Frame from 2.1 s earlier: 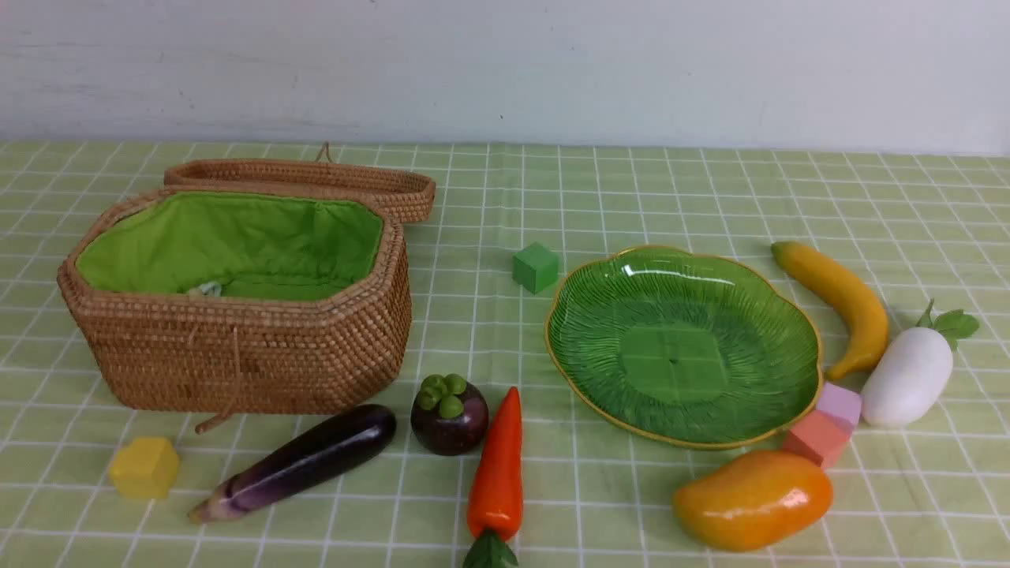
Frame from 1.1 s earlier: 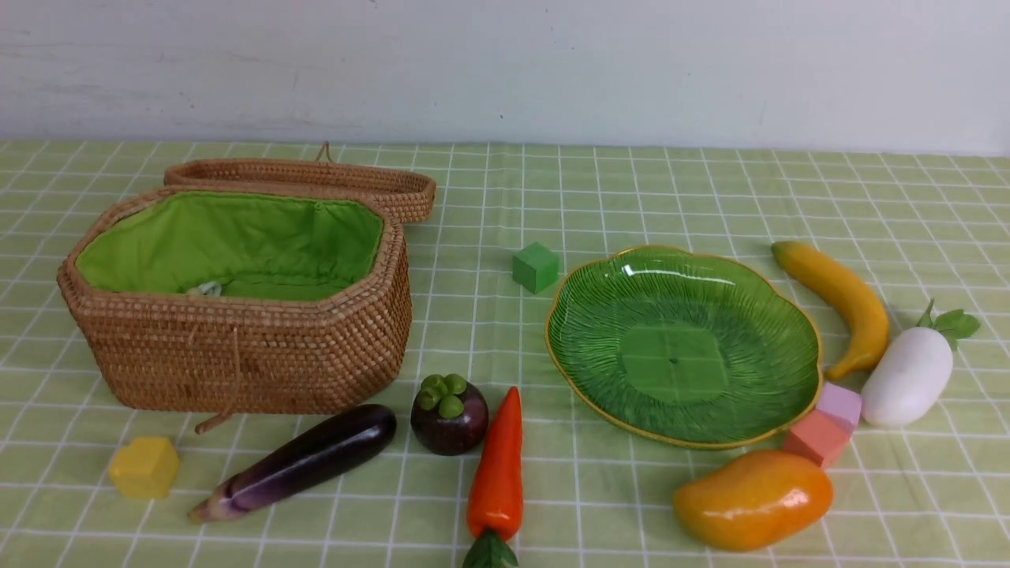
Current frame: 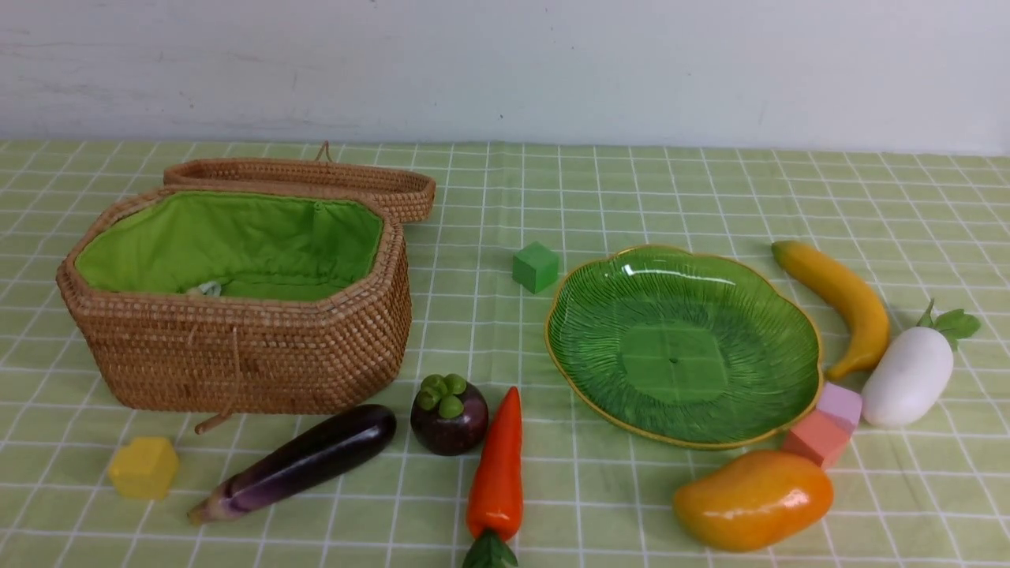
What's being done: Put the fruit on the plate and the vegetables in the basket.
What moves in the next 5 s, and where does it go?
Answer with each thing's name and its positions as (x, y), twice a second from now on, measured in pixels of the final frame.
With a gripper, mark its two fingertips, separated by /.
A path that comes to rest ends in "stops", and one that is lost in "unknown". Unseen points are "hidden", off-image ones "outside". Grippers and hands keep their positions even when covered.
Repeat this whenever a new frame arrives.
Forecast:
purple eggplant: (298, 462) (298, 462) (298, 462) (298, 462) (298, 462) (298, 462) (298, 463) (298, 464) (298, 465) (264, 417) (220, 259)
robot's left gripper: outside outside (176, 537)/(176, 537) (261, 478)/(261, 478) (339, 549)/(339, 549) (287, 484)/(287, 484) (295, 435)/(328, 478) (310, 437)/(344, 482) (312, 456)/(337, 492) (290, 448)/(321, 485) (230, 185)/(267, 227)

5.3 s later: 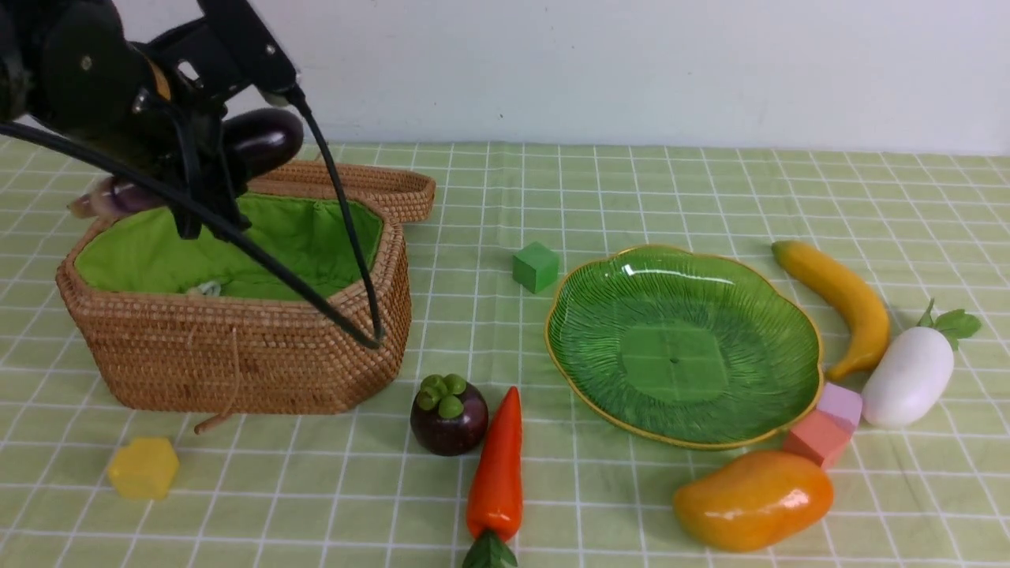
purple eggplant: (194, 164) (246, 282) (265, 301) hidden hidden hidden hidden (265, 301) hidden hidden hidden
orange carrot: (496, 483) (496, 483) (496, 483) (496, 483) (500, 448) (505, 413) (510, 379) (275, 161) (273, 240) (271, 292) hidden
robot's left gripper: (208, 153)/(238, 196) (182, 129)/(240, 198) (308, 270)/(311, 271) (489, 466)/(510, 476) (478, 495)/(541, 520) (481, 511)/(532, 532) (482, 400)/(541, 427) (232, 162)/(273, 210) (186, 162)/(232, 228) (258, 234)/(289, 249) (459, 407)/(488, 426)

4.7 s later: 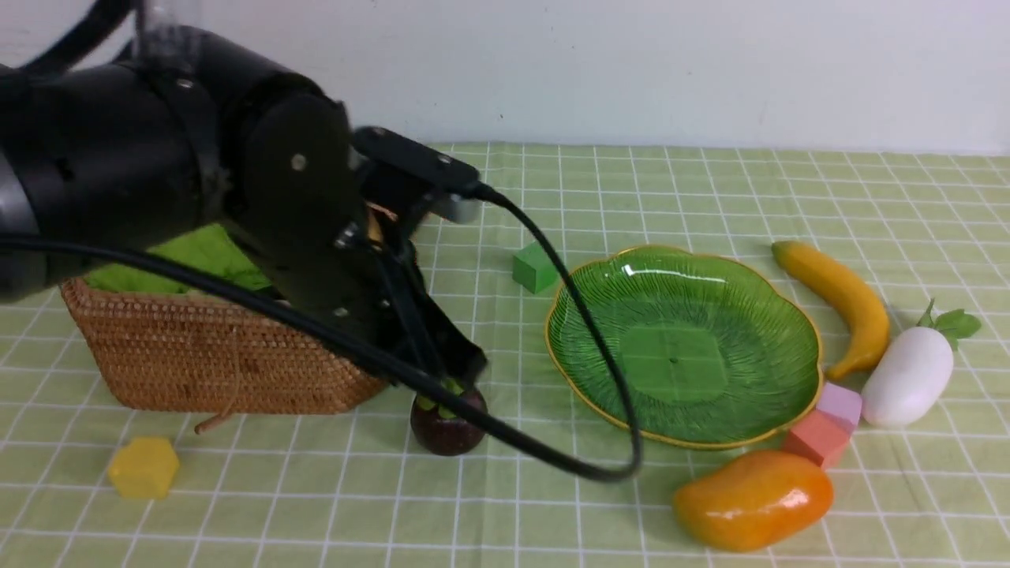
dark purple mangosteen: (450, 415) (450, 415) (450, 415) (468, 417) (537, 403) (671, 340) (652, 360) (629, 359) stops
robot's left gripper: (404, 366)/(404, 366) (454, 371)/(511, 411) (435, 376)/(492, 419) (436, 396)/(492, 433) (531, 359)/(597, 400) (665, 286)/(729, 319) (648, 288)/(721, 327) (635, 212)/(652, 218) (492, 377)/(492, 377) (299, 541)/(299, 541) (299, 543)/(299, 543)
robot's right gripper: outside outside outside outside outside outside outside outside outside (847, 482)/(861, 455) (762, 564)/(742, 482)

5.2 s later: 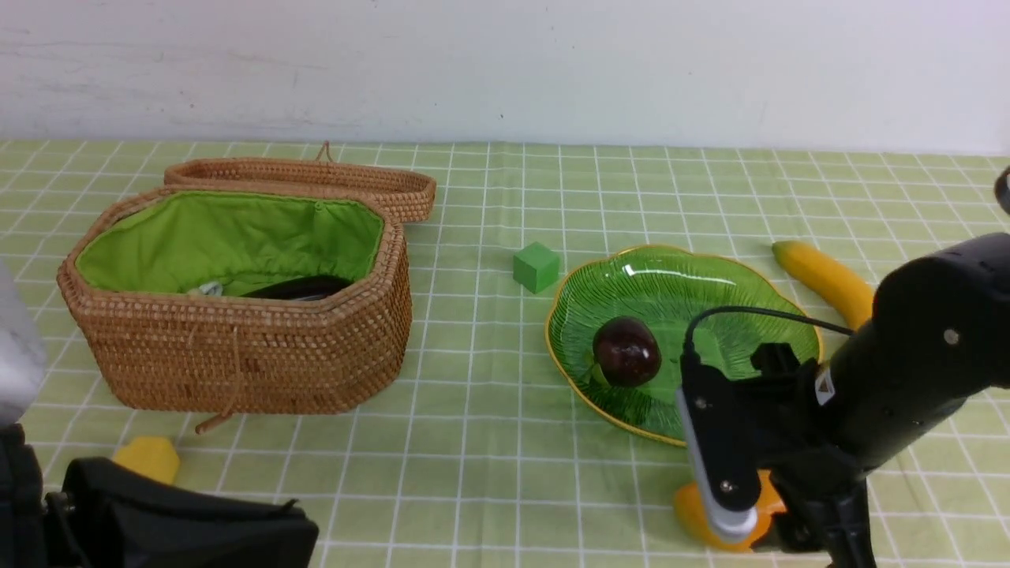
orange mango: (753, 499) (760, 506) (780, 517) (802, 533) (824, 550) (746, 361) (734, 344) (727, 340) stops
white radish with green leaves: hidden hidden (912, 371) hidden hidden (912, 371) (912, 371) (912, 371) (918, 369) (936, 364) (955, 358)
robot's left gripper: (300, 543)/(300, 543) (306, 533)/(306, 533) (307, 534)/(307, 534) (307, 535)/(307, 535) (307, 535)/(307, 535) (334, 404)/(334, 404) (332, 292)/(332, 292) (335, 326)/(335, 326) (325, 477)/(325, 477) (323, 487)/(324, 487) (322, 485)/(323, 486)
robot's right gripper: (763, 545)/(734, 464) (765, 550)/(730, 474) (765, 562)/(726, 487) outside/(724, 507) outside/(760, 544) (672, 368)/(716, 321) (680, 329)/(735, 316) (713, 261)/(778, 247) (963, 337)/(1008, 350) (870, 380)/(942, 410) (894, 389)/(961, 406)

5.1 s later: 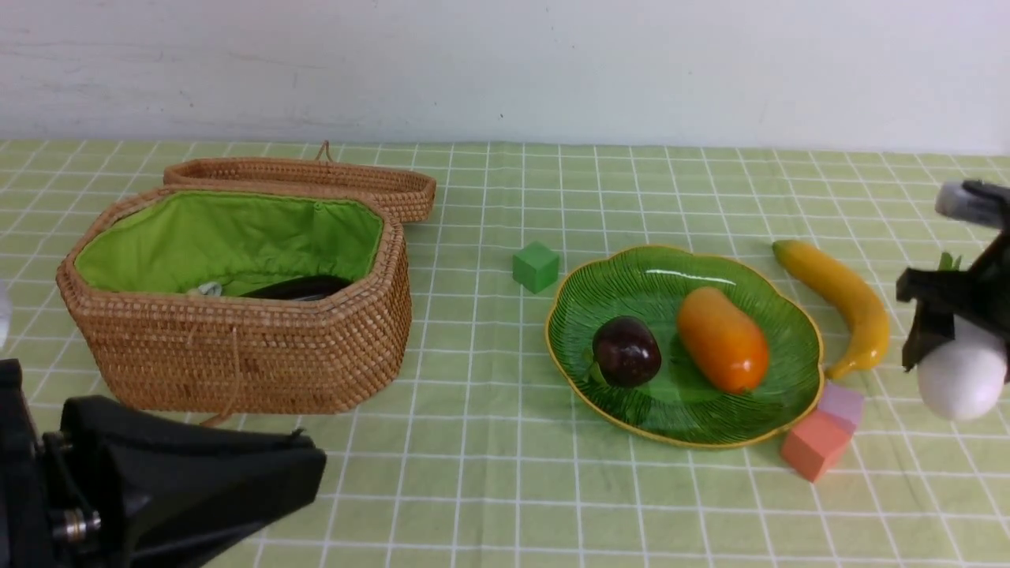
white radish with green leaves: (959, 357) (491, 175) (266, 182) (242, 272) (243, 292) stops
yellow banana: (846, 301) (846, 301) (846, 301) (846, 301) (846, 301) (847, 301) (849, 301) (836, 305) (763, 320) (690, 336) (667, 349)
robot's left gripper: (311, 472)/(311, 472) outside outside outside (64, 474)/(64, 474) (140, 514)/(141, 514) (145, 514)/(145, 514) (145, 518)/(145, 518) (145, 521)/(145, 521) (144, 533)/(144, 533) (138, 511)/(138, 511)
robot's right gripper: (903, 361)/(974, 379) (411, 178)/(473, 161) (204, 200)/(260, 161) (234, 218)/(290, 166) (661, 60)/(662, 60) (883, 266)/(924, 269) (832, 319)/(886, 325) (858, 310)/(894, 312) (738, 284)/(774, 283) (672, 304)/(710, 309) (688, 283)/(741, 288)

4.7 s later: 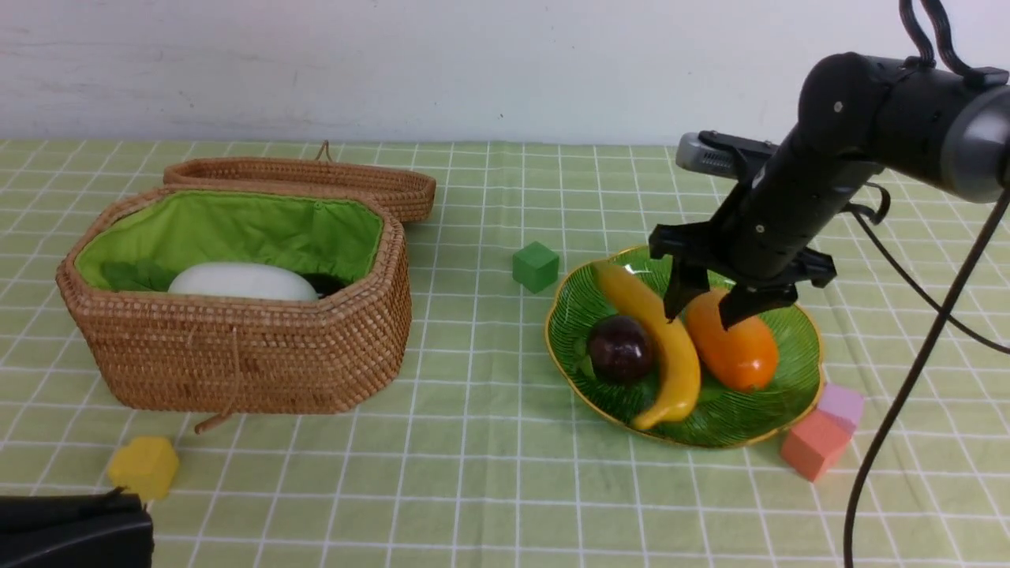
robot's left gripper: (144, 533)/(144, 533) (109, 483)/(109, 484) outside outside outside outside outside outside (77, 552)/(77, 552) outside outside
robot's right gripper: (668, 311)/(718, 318) (763, 244)/(801, 244) outside outside outside outside stops

